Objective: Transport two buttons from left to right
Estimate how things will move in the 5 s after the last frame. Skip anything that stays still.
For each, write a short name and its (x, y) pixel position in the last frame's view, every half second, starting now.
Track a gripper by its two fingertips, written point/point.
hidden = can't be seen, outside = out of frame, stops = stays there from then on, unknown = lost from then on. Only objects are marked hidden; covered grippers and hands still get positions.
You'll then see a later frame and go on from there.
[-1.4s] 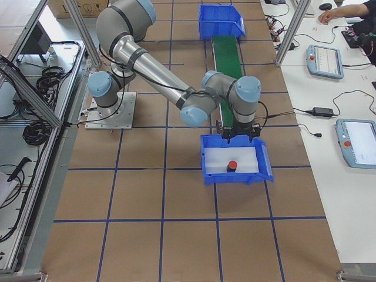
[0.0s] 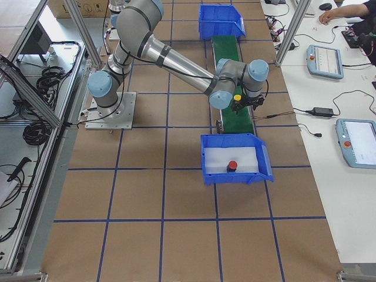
yellow push button: (237, 99) (237, 103) (238, 106) (240, 107) (243, 107) (240, 124) (236, 141) (233, 148) (231, 151) (229, 153) (229, 154)
robot's right gripper: (237, 112)/(253, 109) (234, 110)/(250, 107) (232, 109)/(248, 107) (233, 111)/(247, 109) (238, 111)/(245, 109) (241, 124)/(250, 123) (233, 146)/(242, 145) (229, 154)/(237, 153) (222, 156)/(237, 156) (215, 145)/(234, 147) (206, 105)/(225, 113)

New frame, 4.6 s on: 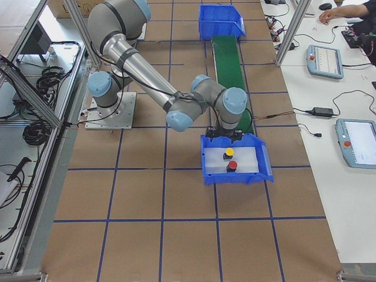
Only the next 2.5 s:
robot's right gripper: (212, 140)/(232, 142) (208, 93)/(226, 101) (214, 49)/(227, 58) (215, 36)/(222, 48) stops

